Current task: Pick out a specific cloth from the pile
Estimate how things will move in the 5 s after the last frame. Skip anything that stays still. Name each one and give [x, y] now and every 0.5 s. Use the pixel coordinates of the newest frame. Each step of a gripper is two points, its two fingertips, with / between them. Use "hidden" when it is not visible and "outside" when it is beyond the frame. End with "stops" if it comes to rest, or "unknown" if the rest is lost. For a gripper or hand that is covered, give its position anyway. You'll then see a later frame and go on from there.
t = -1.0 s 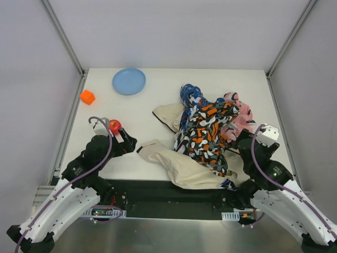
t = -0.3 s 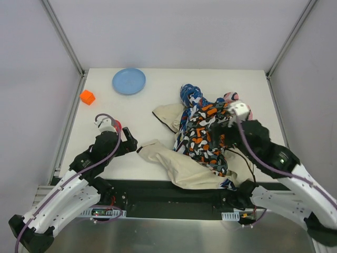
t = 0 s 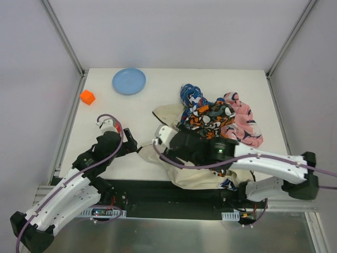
black cloth: hidden hidden hidden hidden [182, 154] [182, 154] [180, 152] [175, 147] [171, 142] [159, 114] [147, 96]
beige cloth: [193, 154] [193, 153] [198, 147] [205, 137] [216, 129] [215, 131] [213, 132] [207, 133] [202, 135] [220, 130] [231, 128]
blue patterned cloth: [196, 124] [196, 123] [197, 125] [200, 133] [203, 138] [203, 137] [202, 137] [202, 138] [201, 139] [215, 136] [223, 135]
orange camouflage cloth: [209, 134] [211, 132] [219, 129] [234, 125] [252, 124] [254, 127] [253, 128] [248, 128] [243, 128] [264, 122] [279, 125]
pink patterned cloth: [241, 120] [242, 118] [243, 116] hidden hidden [234, 96] [234, 97] [232, 97] [231, 97] [250, 95] [266, 97]
left gripper: [127, 129]/[115, 134] [125, 130]/[113, 136] [124, 131]/[112, 137] [123, 131]/[111, 137] [126, 132]/[114, 137] [163, 147]/[154, 137] [180, 150]/[174, 135] [175, 143]/[170, 129] [170, 137]/[165, 124] [142, 103]/[139, 93] [141, 86]/[138, 76]
right gripper: [170, 161]/[179, 142] [176, 169]/[174, 157] [189, 161]/[184, 151] [208, 139]/[209, 129] [230, 123]/[236, 114] [225, 132]/[230, 125] [216, 138]/[219, 131] [200, 140]/[201, 131] [184, 142]/[183, 132] [201, 137]/[202, 127] [216, 136]/[217, 126]

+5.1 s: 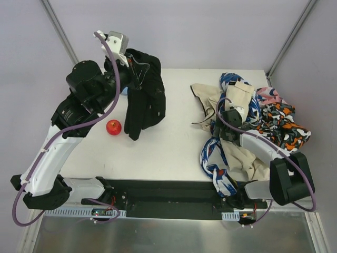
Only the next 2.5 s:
black cloth: [144, 93] [164, 108] [164, 123] stops
left gripper: [142, 83]/[140, 74] [156, 95]/[151, 89] [161, 125]/[151, 119] [149, 125]/[138, 112] [136, 128]/[124, 126] [125, 131]/[113, 137]
right gripper: [219, 136]/[219, 126] [221, 136]/[231, 141] [229, 144]/[240, 149] [231, 147]/[241, 152] [231, 149]/[241, 154] [231, 150]/[241, 155]

